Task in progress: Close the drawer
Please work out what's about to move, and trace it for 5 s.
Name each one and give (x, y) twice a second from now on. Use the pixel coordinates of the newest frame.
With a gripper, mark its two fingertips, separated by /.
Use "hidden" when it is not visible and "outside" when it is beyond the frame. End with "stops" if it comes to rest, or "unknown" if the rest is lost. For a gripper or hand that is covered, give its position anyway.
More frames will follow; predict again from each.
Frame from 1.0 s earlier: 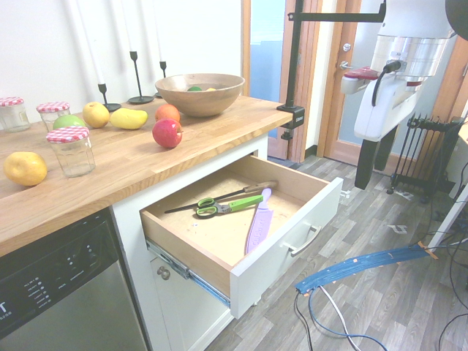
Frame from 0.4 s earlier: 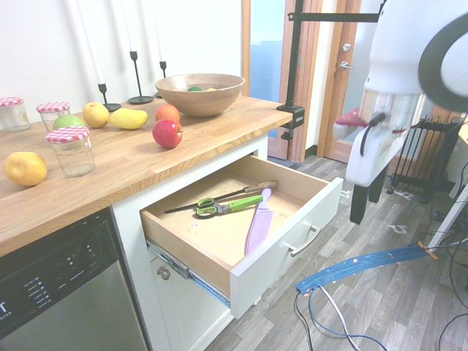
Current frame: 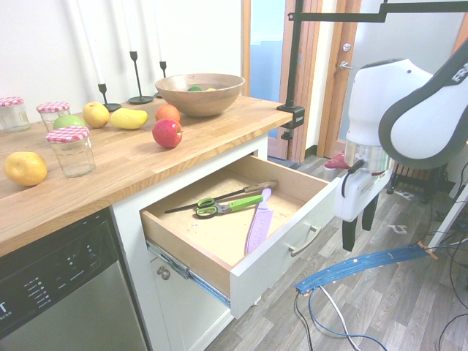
white wooden drawer: (243, 225) (243, 225) (243, 225) (243, 225) (243, 225) (242, 225) (234, 220) (220, 213) (208, 206) (203, 203) (199, 201)
robot gripper: (347, 250)/(366, 230) (332, 268)/(350, 246) (322, 275)/(341, 254) (326, 271)/(338, 258) (324, 265)/(332, 258) (317, 257)/(322, 254) (299, 245)/(303, 243) (275, 230)/(279, 228) (253, 217)/(257, 216) (241, 210)/(244, 208) (233, 205)/(236, 204)

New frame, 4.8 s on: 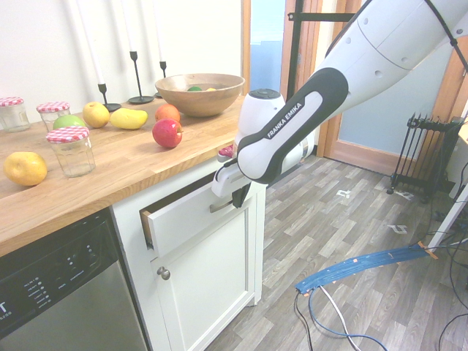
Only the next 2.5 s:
robot gripper: (236, 207)/(240, 205) (227, 203)/(231, 201) (232, 214)/(235, 213) (249, 216)/(253, 215) (287, 209)/(292, 207) (312, 208)/(318, 205)

